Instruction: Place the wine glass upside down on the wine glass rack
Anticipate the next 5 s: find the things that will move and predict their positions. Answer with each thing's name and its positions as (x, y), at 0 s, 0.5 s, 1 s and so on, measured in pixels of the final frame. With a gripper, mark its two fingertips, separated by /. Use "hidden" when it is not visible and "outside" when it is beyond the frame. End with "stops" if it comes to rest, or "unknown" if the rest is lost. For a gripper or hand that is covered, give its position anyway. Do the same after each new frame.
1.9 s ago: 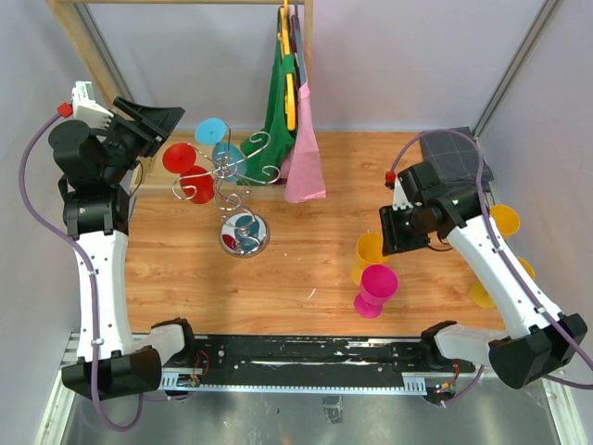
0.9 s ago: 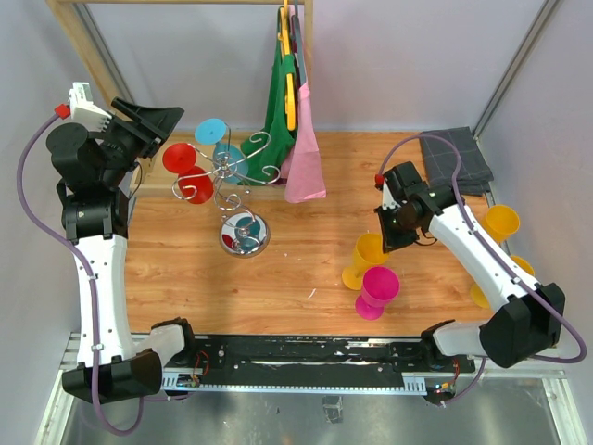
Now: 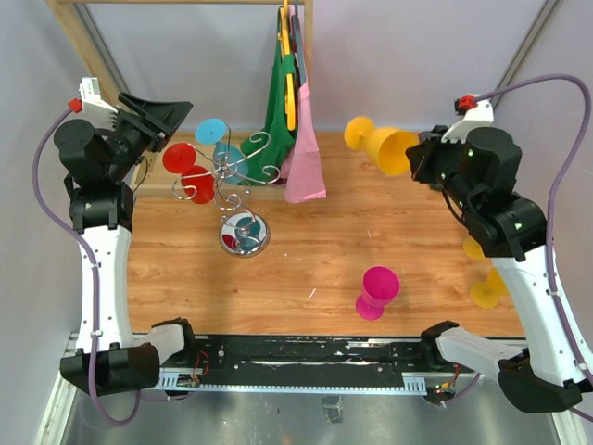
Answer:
yellow wine glass: (385, 147) (357, 76) (322, 57) (317, 59) (305, 74) (293, 80) (278, 74) (252, 63) (227, 58) (228, 86) (234, 95)
robot's left gripper: (185, 113)/(190, 103) (218, 101)/(220, 91) (223, 93)/(218, 82) (230, 83)/(211, 74) (235, 78)/(209, 69) (230, 79)/(228, 79) (219, 72)/(219, 72) (203, 51)/(203, 51) (207, 50)/(207, 50) (218, 73)/(218, 73) (227, 80)/(227, 80)
robot's right gripper: (409, 149)/(410, 149) (386, 84)/(387, 84) (340, 61)/(340, 61) (329, 60)/(329, 60) (316, 76)/(315, 76) (305, 82)/(304, 82) (309, 88)/(300, 87) (337, 93)/(327, 91) (366, 98)/(356, 94) (368, 104)/(359, 100) (367, 107)/(358, 103)

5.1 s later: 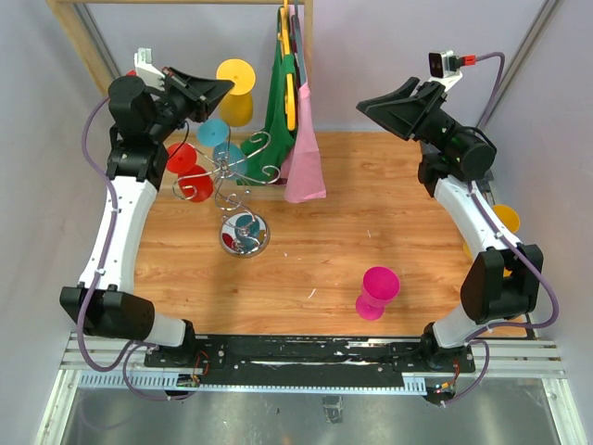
yellow wine glass: (235, 96) (243, 101) (251, 113) (247, 122) (246, 133) (247, 139) (248, 146) (248, 152) (251, 157) (257, 155) (263, 154)
robot's left gripper: (230, 82)/(230, 82) (241, 86)/(241, 86) (249, 96)/(249, 96) (246, 104)/(246, 104) (245, 115)/(245, 115) (245, 119)/(245, 119) (246, 125)/(246, 125) (247, 131)/(247, 131) (250, 137)/(250, 137) (256, 135)/(256, 135) (264, 133)/(264, 133)

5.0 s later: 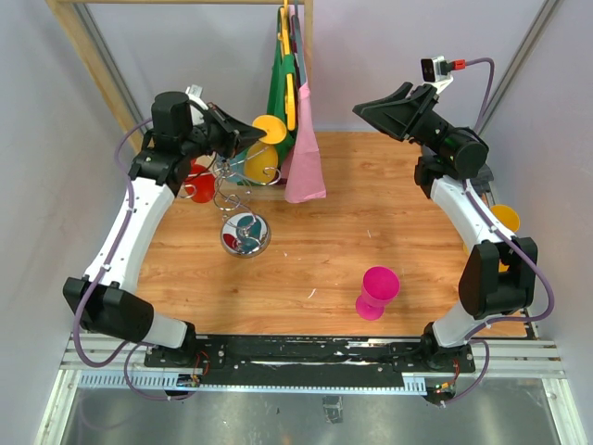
robot's left gripper: (264, 133)/(264, 133) (267, 129)/(267, 129) (263, 125)/(263, 125) (258, 125)/(258, 125) (256, 127)/(257, 124) (253, 132)/(256, 125) (249, 136)/(253, 126) (243, 127)/(249, 118) (229, 127)/(236, 121) (236, 145)/(244, 141) (237, 152)/(245, 149)
robot's right gripper: (362, 109)/(354, 107) (362, 109)/(353, 107) (361, 109)/(353, 107) (361, 109)/(353, 107) (361, 109)/(353, 107) (361, 109)/(353, 107) (361, 109)/(353, 107) (361, 109)/(352, 107) (358, 134)/(363, 133) (372, 240)/(386, 239) (393, 285)/(409, 283)

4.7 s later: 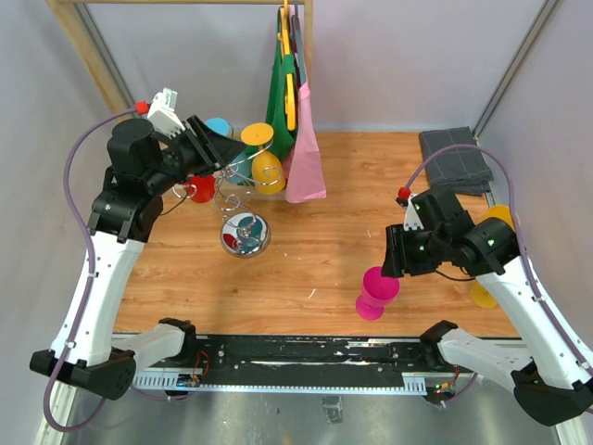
magenta wine glass: (377, 292) (377, 292) (374, 287) (373, 231) (354, 113) (321, 49) (306, 47) (308, 61) (279, 89) (266, 106) (262, 112)
robot's left gripper: (236, 147)/(244, 144) (235, 152)/(243, 149) (233, 152)/(242, 148) (239, 148)/(247, 143) (248, 140)/(253, 134) (240, 146)/(245, 140) (250, 134)/(249, 128) (232, 119)/(221, 115) (213, 117)/(193, 121) (209, 113)/(189, 116) (199, 115)/(199, 115)
robot's right gripper: (383, 273)/(398, 270) (392, 289)/(409, 286) (393, 284)/(394, 283) (400, 233)/(402, 233) (393, 117)/(394, 117) (348, 41)/(348, 41) (314, 58)/(314, 58) (321, 64)/(321, 64) (283, 96)/(283, 96) (277, 108)/(276, 108) (270, 116)/(269, 115)

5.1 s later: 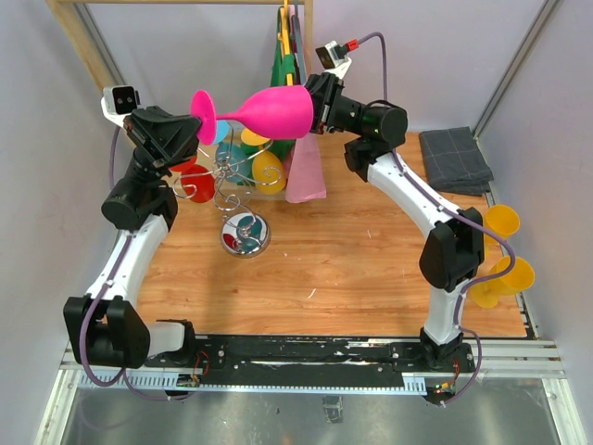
magenta wine glass: (261, 113) (244, 98) (214, 81) (160, 92) (100, 168) (151, 226) (190, 231) (195, 220) (199, 208) (197, 197) (188, 191)
robot's left gripper: (199, 115)/(199, 115) (186, 110)/(186, 110) (176, 82)/(176, 82) (134, 79)/(134, 79) (83, 152)/(83, 152) (141, 204)/(141, 204) (183, 208)/(183, 208) (186, 197)/(186, 197) (187, 187)/(187, 187) (181, 178)/(181, 178) (174, 172)/(174, 172)
robot's right gripper: (271, 115)/(267, 115) (282, 115)/(272, 116) (325, 113)/(313, 108) (348, 118)/(336, 112) (354, 115)/(343, 109) stops

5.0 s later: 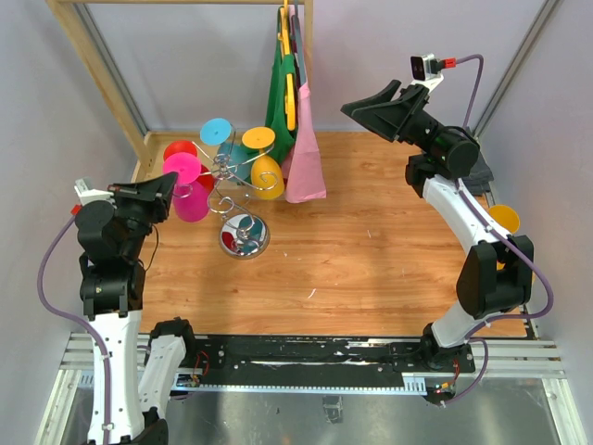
magenta wine glass: (187, 190) (180, 194) (189, 204) (193, 207) stops
robot's left gripper: (173, 172)/(173, 172) (165, 176)/(165, 176) (180, 189)/(180, 189) (185, 197)/(185, 193) (185, 211)/(186, 199) (165, 207)/(170, 197) (174, 134)/(180, 124) (229, 106)/(237, 100) (253, 116)/(262, 113) (267, 127)/(276, 125) (256, 130)/(266, 128)
robot's right gripper: (353, 111)/(342, 107) (352, 111)/(341, 107) (352, 111)/(341, 107) (351, 112)/(341, 108) (352, 112)/(341, 108) (346, 112)/(337, 110) (342, 116)/(350, 119) (414, 139)/(436, 145) (456, 187)/(482, 194) (482, 207)/(507, 217) (475, 210)/(497, 218)

